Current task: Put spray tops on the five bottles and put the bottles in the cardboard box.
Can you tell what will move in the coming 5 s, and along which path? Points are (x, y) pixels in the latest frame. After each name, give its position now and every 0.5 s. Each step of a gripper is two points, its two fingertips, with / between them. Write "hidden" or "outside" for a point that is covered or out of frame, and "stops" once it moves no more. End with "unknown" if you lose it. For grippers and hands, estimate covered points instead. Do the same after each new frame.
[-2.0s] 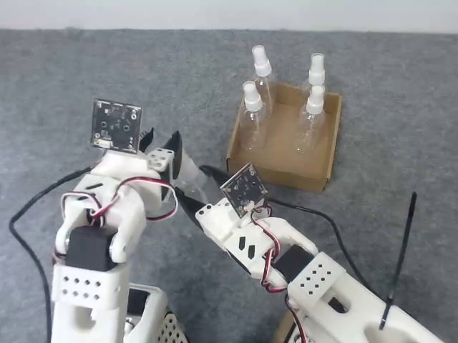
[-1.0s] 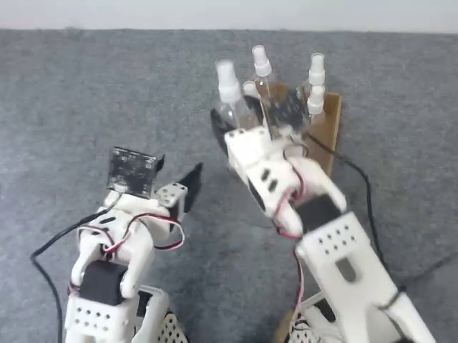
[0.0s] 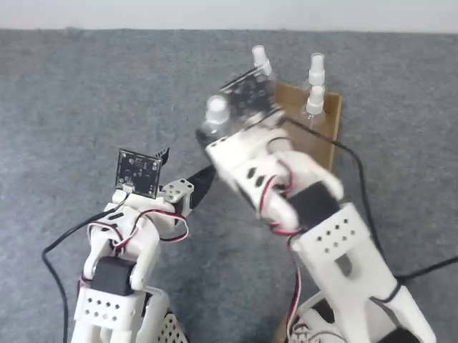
clear spray bottle: (223, 136) (293, 107) (286, 118) (283, 131) (281, 134) (283, 135) (284, 137) (286, 139) (287, 141) (287, 143) (285, 145)
clear spray bottle: (310, 121) hidden hidden hidden (311, 121) (311, 121) (314, 120) (320, 118) (325, 116) (327, 116) (319, 123)
right gripper: (198, 131)/(233, 119) (273, 99)/(306, 96) (269, 112)/(300, 109) (266, 123)/(296, 120) (264, 126)/(295, 124) (265, 126)/(296, 124) (267, 128)/(298, 125) (268, 131)/(299, 128) (270, 134)/(301, 130) (269, 134)/(304, 129) (279, 115)/(317, 112)

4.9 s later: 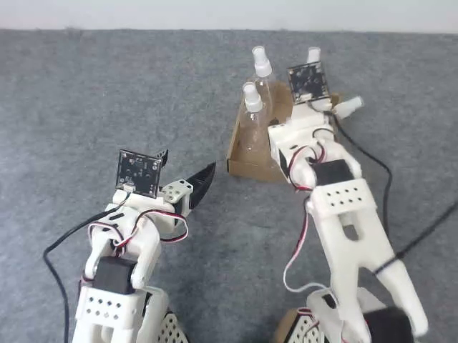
right gripper: (274, 119)/(311, 116) (301, 102)/(340, 99) (317, 102)/(350, 109) (333, 102)/(360, 119) (344, 102)/(365, 126) (345, 102)/(366, 126) (346, 102)/(366, 126) (345, 101)/(365, 125) (345, 100)/(365, 124) (345, 99)/(365, 122) (344, 99)/(364, 121)

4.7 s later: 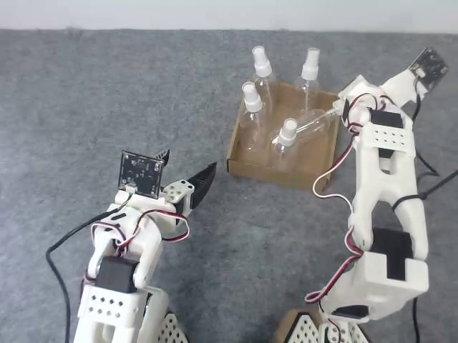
clear spray bottle: (315, 123) (315, 123) (314, 123) (313, 123) (313, 123) (312, 124) (310, 125) (302, 122) (291, 120) (284, 120) (282, 119)
right gripper: (344, 98)/(366, 120) (343, 99)/(363, 121) (342, 101)/(360, 122) (340, 101)/(356, 122) (338, 102)/(351, 121) (337, 105)/(347, 121) (336, 105)/(345, 120) (319, 97)/(330, 111) (300, 92)/(314, 102) (289, 91)/(304, 97) (282, 93)/(298, 95)

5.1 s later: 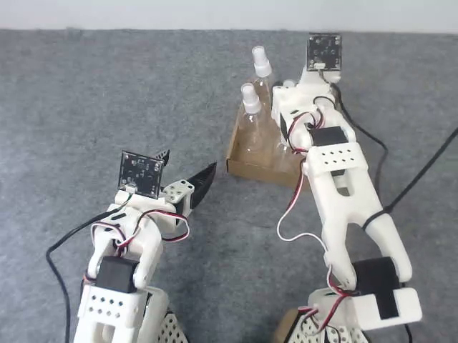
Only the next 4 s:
left gripper: (170, 149)/(217, 162) (170, 149)/(217, 162) (170, 149)/(217, 162) (170, 149)/(217, 162) (170, 149)/(217, 162) (163, 150)/(210, 161) (154, 169)/(188, 176) (144, 188)/(166, 190) (135, 207)/(144, 204)
right gripper: (281, 93)/(297, 94) (279, 93)/(299, 94) (278, 93)/(302, 94) (289, 73)/(320, 75) (303, 47)/(339, 50) (308, 153)/(339, 150) (315, 172)/(340, 170) (323, 191)/(340, 190) (330, 210)/(341, 209)

